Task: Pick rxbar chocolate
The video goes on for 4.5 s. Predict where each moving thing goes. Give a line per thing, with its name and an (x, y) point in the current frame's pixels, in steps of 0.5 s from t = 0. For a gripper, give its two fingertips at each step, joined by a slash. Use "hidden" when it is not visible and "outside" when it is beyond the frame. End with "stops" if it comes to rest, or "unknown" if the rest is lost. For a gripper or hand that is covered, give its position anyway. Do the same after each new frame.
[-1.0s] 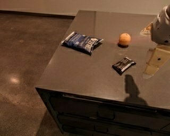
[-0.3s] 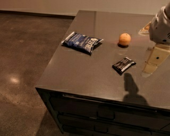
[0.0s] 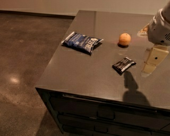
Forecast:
black rxbar chocolate bar: (124, 66) (124, 66) (124, 66) (124, 66) (124, 66) (124, 66) (124, 67) (124, 68) (125, 65) (125, 55)
robot gripper: (138, 35)/(145, 76) (136, 37)/(143, 76) (132, 41)/(142, 76) (128, 45)/(141, 77) (125, 50)/(140, 78) (121, 54)/(135, 79) (120, 58)/(131, 78) (122, 62)/(129, 73) (124, 58)/(128, 69) (124, 49)/(128, 59)

